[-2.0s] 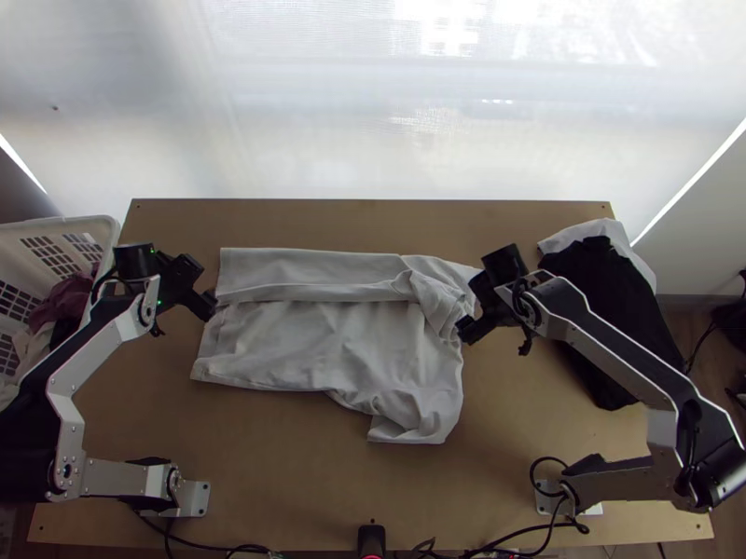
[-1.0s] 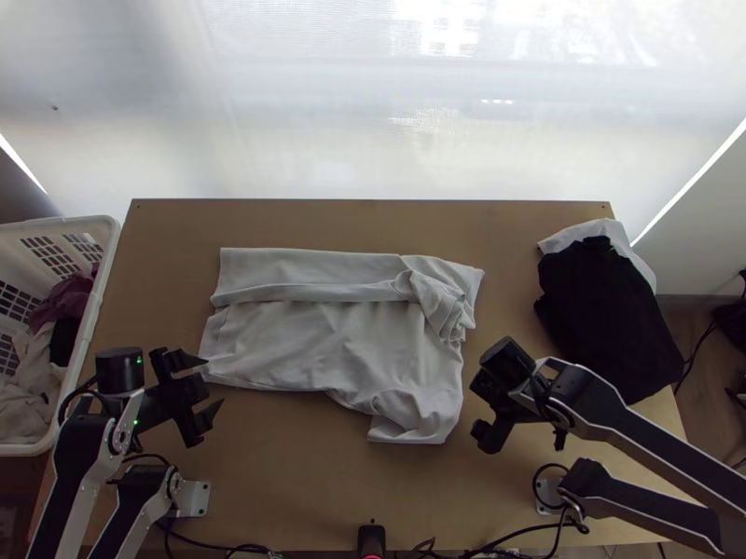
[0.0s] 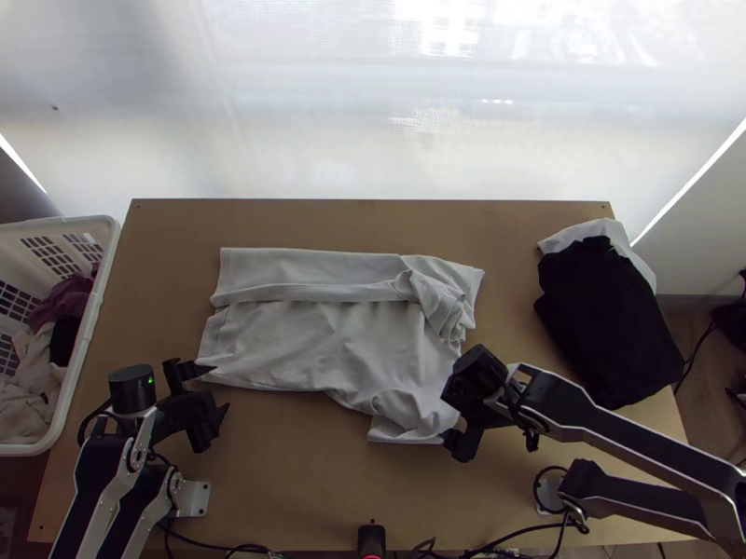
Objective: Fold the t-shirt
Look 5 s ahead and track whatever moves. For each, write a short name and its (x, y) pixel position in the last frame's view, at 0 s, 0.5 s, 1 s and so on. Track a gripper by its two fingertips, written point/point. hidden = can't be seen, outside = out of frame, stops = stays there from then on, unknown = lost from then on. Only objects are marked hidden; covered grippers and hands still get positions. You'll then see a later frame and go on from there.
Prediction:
light gray t-shirt: (350, 330) (350, 330) (350, 330) (350, 332) (352, 334) (351, 327) (346, 318) (341, 314) (340, 311) stops
robot's left gripper: (217, 369)/(229, 408) (221, 359)/(233, 395) (228, 365)/(234, 383) (219, 365)/(219, 365) (200, 366)/(200, 366) (210, 335)/(210, 335) (210, 297)/(210, 297) (210, 284)/(210, 284) (221, 279)/(221, 279) (228, 277)/(228, 277) (234, 276)/(234, 276)
robot's right gripper: (440, 439)/(457, 399) (430, 436)/(444, 402) (429, 428)/(437, 407) (435, 423)/(435, 422) (461, 435)/(461, 435) (448, 396)/(448, 396) (447, 348)/(447, 347) (453, 312)/(453, 312) (454, 294)/(454, 294) (459, 289)/(459, 288) (456, 282)/(456, 282)

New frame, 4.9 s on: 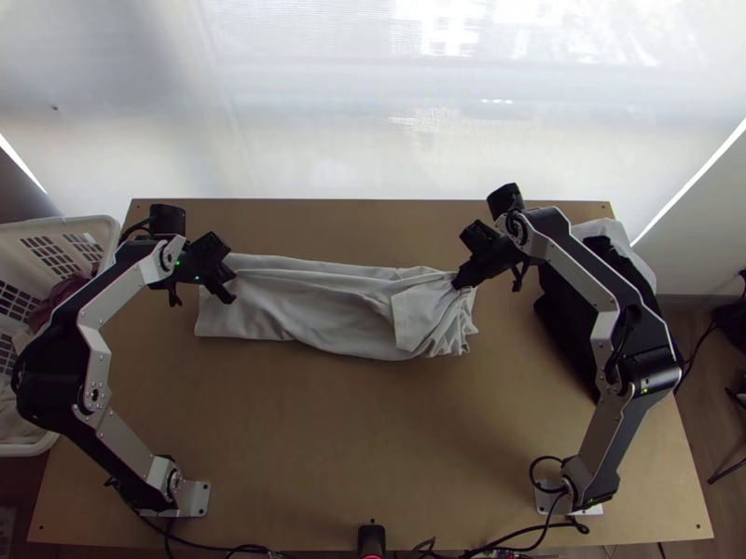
light gray t-shirt: (338, 307) (337, 307) (338, 307) (338, 307) (338, 307) (338, 307) (338, 307) (338, 309) (339, 316) (348, 333) (356, 349)
robot's left gripper: (233, 277)/(233, 277) (236, 279)/(237, 280) (224, 264)/(246, 288) (208, 243)/(234, 265) (200, 253)/(220, 267) (212, 276)/(212, 277) (245, 280)/(245, 280) (262, 293)/(262, 293) (255, 307)/(255, 307) (254, 334)/(254, 334) (251, 367)/(251, 367)
robot's right gripper: (456, 283)/(456, 283) (454, 288)/(455, 287) (443, 294)/(467, 282) (450, 278)/(480, 264) (440, 280)/(449, 275) (420, 305)/(420, 305) (410, 304)/(410, 304) (412, 313)/(412, 313) (421, 331)/(421, 331) (430, 348)/(430, 348) (442, 380)/(442, 380)

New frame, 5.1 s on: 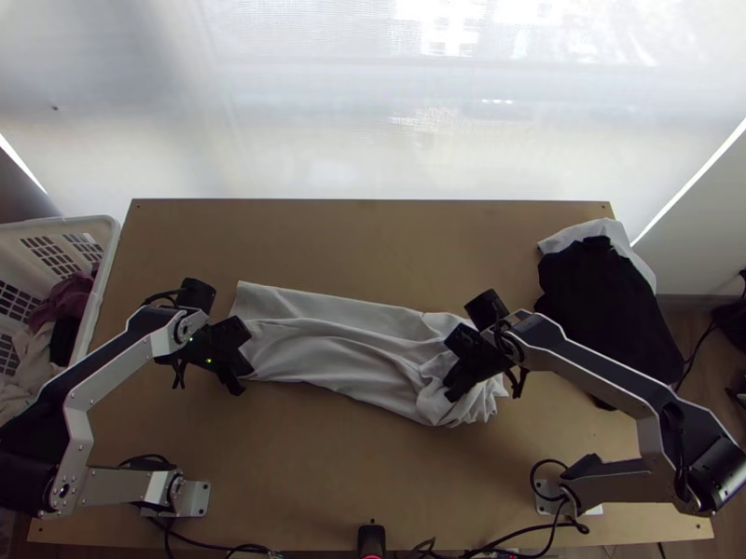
robot's left gripper: (251, 373)/(251, 373) (244, 359)/(245, 361) (204, 317)/(223, 336) (206, 326)/(224, 334) (209, 327)/(226, 331) (216, 327)/(232, 328) (225, 333)/(240, 333) (241, 331)/(254, 330) (251, 331)/(257, 330) (255, 325)/(256, 324) (262, 318)/(263, 318)

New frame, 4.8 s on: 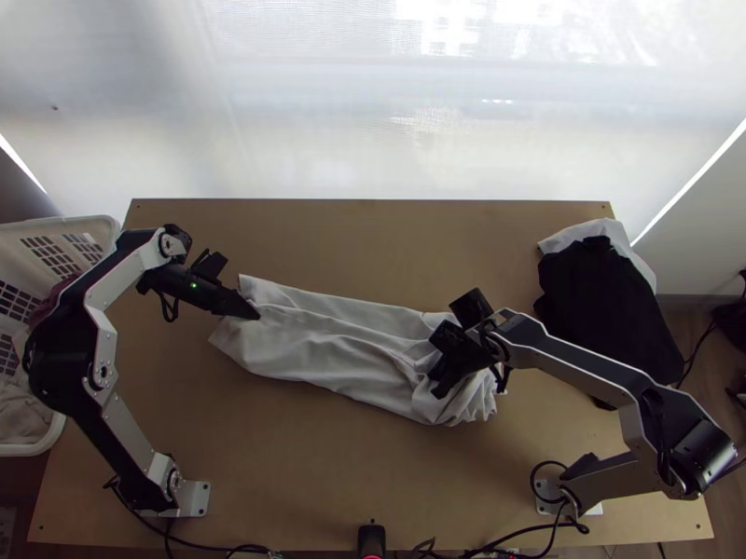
light gray t-shirt: (358, 351) (378, 354) (398, 357) (415, 360) (422, 361) (429, 362) (434, 363) stops
robot's left gripper: (257, 320)/(257, 320) (285, 319)/(286, 320) (343, 337)/(344, 338) (391, 352)/(392, 353) (421, 361)/(422, 363) (455, 370)/(455, 371) (476, 370)/(476, 371) (486, 366)/(502, 390) (485, 339)/(501, 364) (412, 315)/(425, 336) (395, 315)/(398, 321)
robot's right gripper: (431, 379)/(431, 379) (433, 378)/(433, 378) (439, 374)/(439, 374) (449, 372)/(449, 372) (473, 366)/(473, 366) (505, 370)/(505, 370) (515, 376)/(515, 376) (518, 377)/(518, 377) (521, 377)/(521, 377) (493, 368)/(493, 368) (445, 362)/(445, 362)

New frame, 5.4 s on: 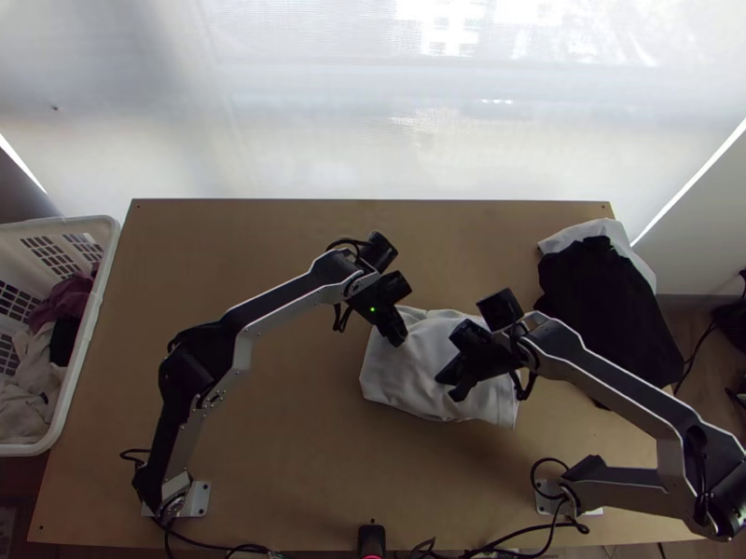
light gray t-shirt: (439, 365) (442, 367) (442, 367) (441, 366) (441, 366) (441, 366) (441, 366) (441, 366) (443, 369) (446, 372) (454, 377)
robot's left gripper: (405, 335)/(405, 335) (398, 333)/(398, 333) (394, 330)/(394, 330) (376, 317)/(381, 324) (352, 320)/(370, 334) (355, 336)/(375, 343) (360, 344)/(380, 349) (360, 348)/(380, 351) (375, 360)/(392, 364) (391, 373)/(392, 373) (406, 398)/(407, 398)
robot's right gripper: (434, 378)/(434, 378) (462, 393)/(462, 393) (480, 401)/(480, 401) (482, 397)/(482, 397) (477, 398)/(481, 393) (478, 396)/(490, 383) (480, 392)/(493, 379) (480, 390)/(493, 378) (477, 395)/(490, 382) (459, 415)/(469, 397) (459, 420)/(469, 402)

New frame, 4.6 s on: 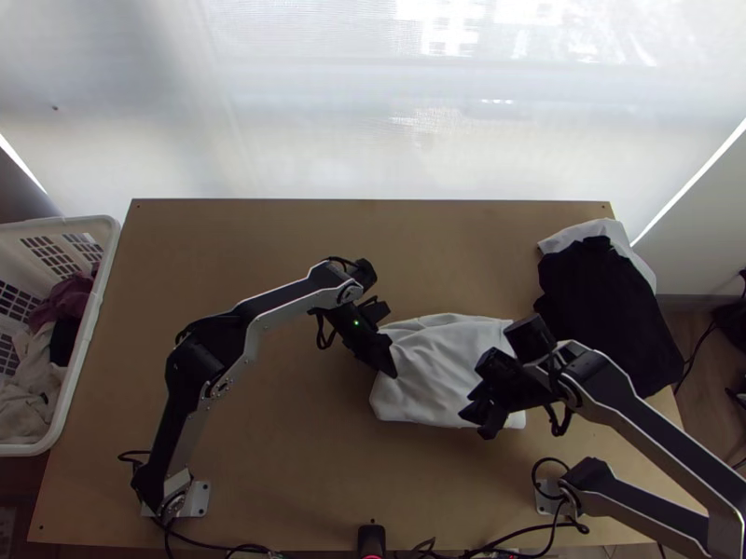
light gray t-shirt: (446, 373) (456, 378) (465, 383) stops
robot's left gripper: (392, 379)/(394, 380) (410, 402)/(412, 403) (416, 410)/(438, 415) (381, 406)/(403, 410) (332, 358)/(353, 360) (303, 345)/(323, 352) (295, 336)/(316, 347) (293, 338)/(314, 348) (294, 336)/(315, 347) stops
robot's right gripper: (457, 417)/(467, 399) (461, 421)/(471, 402) (465, 430)/(476, 409) (452, 431)/(465, 406) (426, 432)/(444, 397) (437, 465)/(447, 423) (442, 458)/(447, 414) (438, 484)/(440, 438) (429, 478)/(430, 433) (427, 460)/(428, 418) (424, 442)/(426, 402)

